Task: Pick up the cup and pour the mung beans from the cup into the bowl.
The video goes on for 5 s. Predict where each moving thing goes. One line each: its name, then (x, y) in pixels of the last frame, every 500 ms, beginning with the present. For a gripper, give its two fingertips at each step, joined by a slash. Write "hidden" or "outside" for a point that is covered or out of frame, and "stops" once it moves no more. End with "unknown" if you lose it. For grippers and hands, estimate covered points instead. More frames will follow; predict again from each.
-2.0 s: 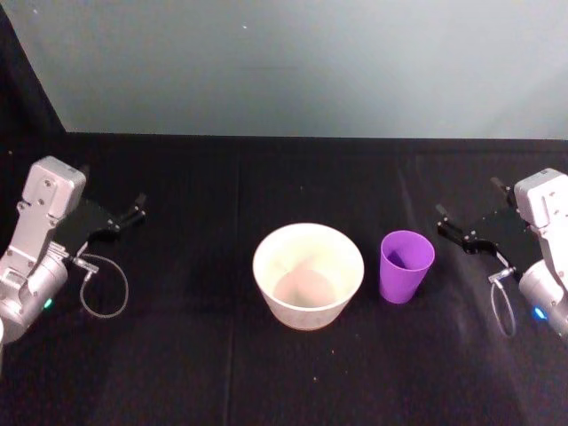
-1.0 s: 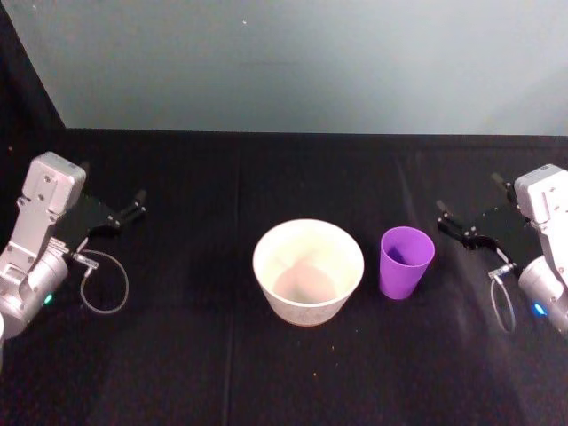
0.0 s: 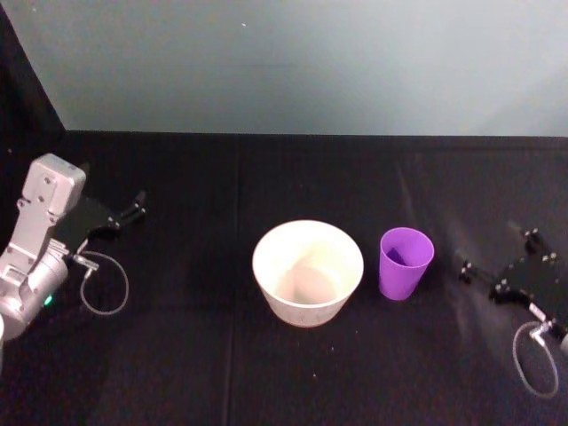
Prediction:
purple plastic cup: (405, 264) (405, 264) (405, 264) (405, 264) (405, 264) (405, 264) (404, 265) (404, 266) (407, 263) (427, 237) (446, 194)
robot's right gripper: (458, 255)/(507, 228) (423, 290)/(462, 259) (399, 283)/(439, 249) (383, 269)/(422, 235) (381, 271)/(420, 237) (382, 275)/(420, 241) (383, 274)/(422, 240) (383, 274)/(419, 241) (387, 269)/(415, 244) (410, 242)/(440, 215) (429, 194)/(460, 168)

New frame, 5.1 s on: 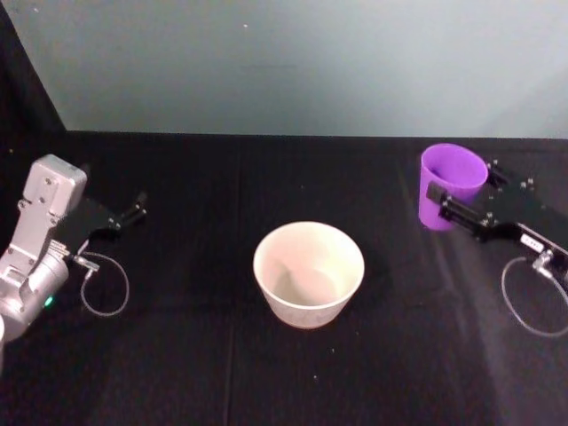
purple plastic cup: (450, 185) (456, 176) (460, 169) stops
robot's right gripper: (432, 186)/(464, 160) (436, 179)/(468, 153) (443, 168)/(476, 141) stops

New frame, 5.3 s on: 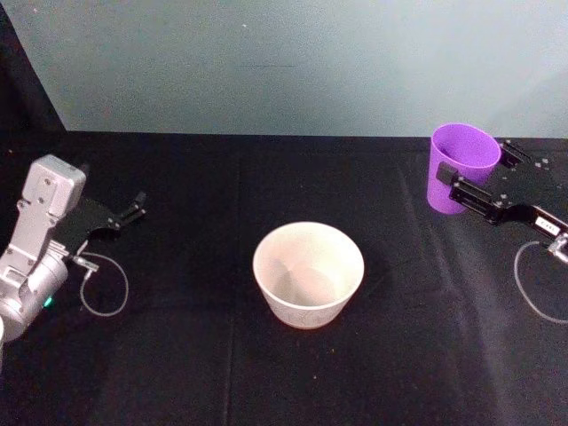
purple plastic cup: (461, 167) (461, 167) (461, 167) (461, 167) (461, 167) (461, 167) (454, 167) (420, 169) (395, 180) (384, 195) (377, 204)
green mung beans: hidden hidden hidden hidden hidden hidden hidden hidden (401, 188) (392, 200) (385, 208)
robot's right gripper: (443, 168)/(476, 141) (443, 168)/(476, 141) (443, 168)/(476, 141) (443, 168)/(476, 141) (443, 168)/(476, 141) (443, 168)/(476, 141) (441, 166)/(472, 139) (397, 163)/(427, 133) (374, 198)/(399, 156) (363, 219)/(383, 174) (359, 225)/(374, 180)

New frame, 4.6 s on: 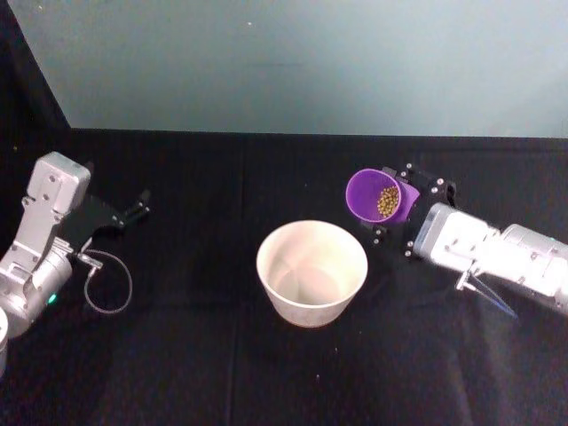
purple plastic cup: (382, 197) (375, 206) (368, 211) (364, 214) (367, 213) (368, 211) (366, 207) (364, 203) (363, 201) stops
green mung beans: (390, 201) (383, 209) (375, 213) (368, 217) (366, 221) (358, 227) (350, 231) (330, 254) (315, 272) (308, 282) (305, 287)
robot's right gripper: (363, 220)/(381, 175) (358, 226)/(373, 182) (355, 232)/(367, 188) (351, 234)/(358, 192) (354, 237)/(356, 197) (355, 238)/(352, 201) (354, 238)/(349, 203) (352, 234)/(345, 202) (350, 231)/(340, 200) (352, 228)/(339, 200) (353, 222)/(337, 199)

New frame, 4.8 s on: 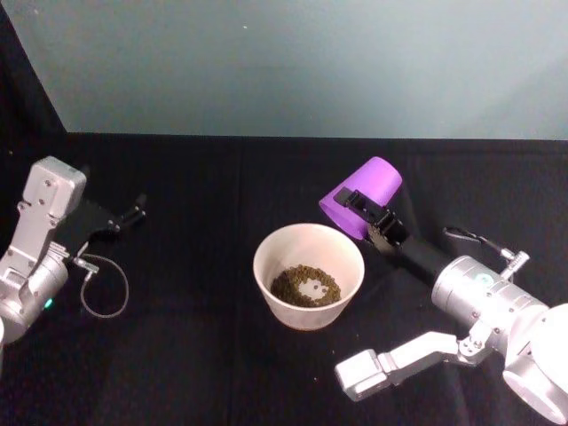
purple plastic cup: (361, 199) (363, 197) (379, 185) (410, 173) (442, 193) (451, 225) (445, 241) (438, 257) (437, 263) stops
robot's right gripper: (353, 224)/(338, 199) (354, 222)/(338, 199) (362, 211)/(361, 176) (386, 195)/(410, 150) (420, 207)/(450, 171) (430, 233)/(459, 205) (431, 251)/(457, 228) (425, 259)/(449, 235) (423, 261)/(450, 235) (421, 264)/(455, 230) (471, 212)/(515, 187)

